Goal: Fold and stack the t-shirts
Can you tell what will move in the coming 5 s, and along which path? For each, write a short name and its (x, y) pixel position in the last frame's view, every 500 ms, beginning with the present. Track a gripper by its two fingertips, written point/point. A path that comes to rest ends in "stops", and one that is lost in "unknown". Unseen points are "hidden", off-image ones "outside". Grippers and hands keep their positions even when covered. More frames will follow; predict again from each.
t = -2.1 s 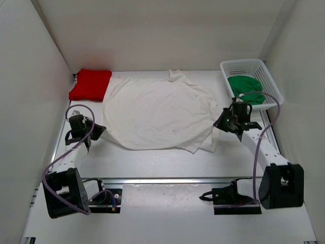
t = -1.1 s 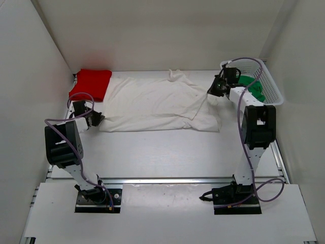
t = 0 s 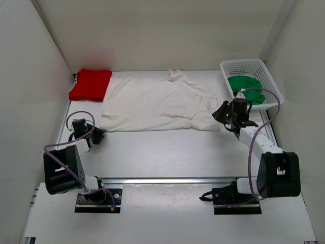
white t-shirt: (159, 104) (159, 104) (159, 104) (163, 116) (164, 120) (164, 120) (164, 120) (164, 120) (164, 120) (164, 121) (165, 126)
robot's left gripper: (103, 135)/(105, 131) (105, 130)/(105, 129) (106, 127)/(106, 127) (101, 140)/(101, 140) (99, 141)/(103, 136) (124, 135)/(127, 133) (121, 137)/(123, 134) (122, 136)/(125, 134) (125, 137)/(128, 135) (132, 143)/(135, 141) (130, 145)/(133, 143)
robot's right gripper: (213, 114)/(215, 115) (217, 131)/(222, 135) (220, 128)/(221, 129) (227, 144)/(229, 145) (229, 135)/(232, 138) (195, 139)/(200, 140) (195, 137)/(197, 137) (184, 119)/(185, 119) (176, 116)/(180, 117) (187, 144)/(188, 144) (191, 135)/(193, 136)

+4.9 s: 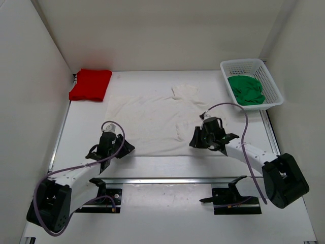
robot's left gripper: (131, 149)/(134, 147) (126, 115)/(128, 113) (119, 104)/(121, 101) (110, 105)/(113, 102) (106, 101)/(111, 98) (105, 98)/(110, 94) (109, 94)/(113, 92) (108, 95)/(113, 92) (109, 95)/(111, 94) (110, 97)/(110, 97) (109, 96)/(109, 96)
robot's right gripper: (190, 144)/(193, 144) (196, 87)/(199, 87) (194, 85)/(199, 86) (196, 87)/(201, 88) (194, 89)/(197, 89) (194, 89)/(195, 89) (194, 88)/(195, 89) (196, 80)/(198, 80) (196, 81)/(197, 81) (196, 83)/(197, 83) (196, 90)/(197, 90)

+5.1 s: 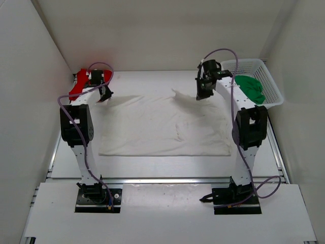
white t-shirt: (165, 126) (166, 131) (165, 133) (166, 136) stops
robot's left gripper: (109, 97)/(109, 97) (106, 102)/(106, 102) (101, 106)/(101, 106) (100, 129)/(101, 128) (106, 116)/(111, 112) (135, 134)/(139, 133) (136, 132)/(140, 131) (135, 132)/(139, 130) stops
robot's right gripper: (198, 99)/(199, 99) (212, 104)/(214, 104) (215, 118)/(217, 118) (216, 148)/(218, 148) (219, 142)/(223, 143) (181, 149)/(183, 149) (191, 146)/(193, 145) (190, 147)/(193, 146) (190, 149)/(192, 148) (185, 147)/(186, 147) (178, 150)/(183, 149)

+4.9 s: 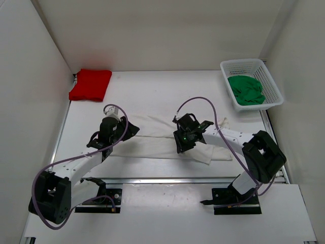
white t-shirt: (166, 138) (166, 138) (166, 138) (166, 138) (166, 138) (166, 138) (166, 138) (166, 138) (151, 119) (145, 113) (145, 113)
robot's left gripper: (135, 130)/(139, 128) (144, 128)/(148, 127) (140, 125)/(143, 122) (138, 125)/(140, 123) (132, 129)/(134, 126) (129, 129)/(131, 125) (133, 129)/(136, 126) (130, 127)/(133, 124) (132, 131)/(135, 128) (134, 137)/(138, 135) (127, 130)/(131, 128)
robot's right gripper: (178, 152)/(182, 151) (209, 122)/(213, 123) (211, 124)/(218, 125) (214, 125)/(221, 126) (224, 129)/(225, 129) (224, 127)/(227, 129) (214, 137)/(215, 138) (204, 136)/(206, 137) (181, 105)/(183, 106) (172, 92)/(175, 92) (152, 135)/(158, 135)

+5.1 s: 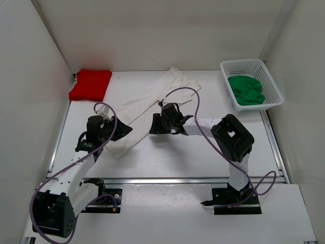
white t-shirt: (145, 113) (155, 117) (176, 125) (176, 125) (176, 125) (176, 125) (176, 125) (176, 125) (176, 124) (173, 119) (173, 118)
robot's left gripper: (127, 130)/(131, 128) (129, 132)/(134, 130) (141, 143)/(146, 142) (144, 142)/(150, 141) (145, 141)/(150, 139) (145, 140)/(150, 139) (145, 140)/(150, 139) (142, 144)/(149, 142) (149, 153)/(150, 152) (146, 157)/(151, 156) (148, 160)/(152, 160)
robot's right gripper: (150, 133)/(156, 133) (159, 133)/(160, 133) (198, 127)/(201, 128) (195, 109)/(199, 111) (193, 105)/(196, 107) (193, 107)/(194, 108) (192, 110)/(195, 111) (197, 108)/(199, 109) (196, 102)/(199, 104) (179, 96)/(183, 97) (195, 123)/(200, 124)

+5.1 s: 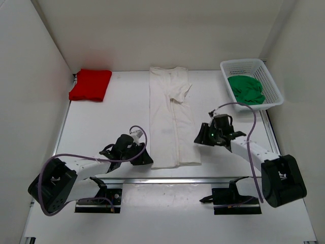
white t-shirt: (173, 118) (173, 118) (173, 121) (173, 125) (175, 115) (176, 107) stops
robot's left gripper: (149, 162)/(153, 162) (148, 164)/(152, 164) (150, 169)/(150, 169) (144, 172)/(144, 172) (151, 130)/(151, 130) (156, 110)/(156, 110) (150, 107)/(153, 106) (166, 126)/(168, 125) (160, 131)/(162, 130) (154, 129)/(157, 127) (148, 135)/(155, 132)
robot's right gripper: (195, 141)/(200, 142) (196, 158)/(201, 159) (194, 167)/(196, 167) (198, 171)/(199, 172) (201, 129)/(202, 129) (201, 109)/(202, 109) (196, 105)/(200, 107) (179, 108)/(181, 108) (175, 107)/(176, 107) (180, 105)/(182, 105) (200, 130)/(205, 132)

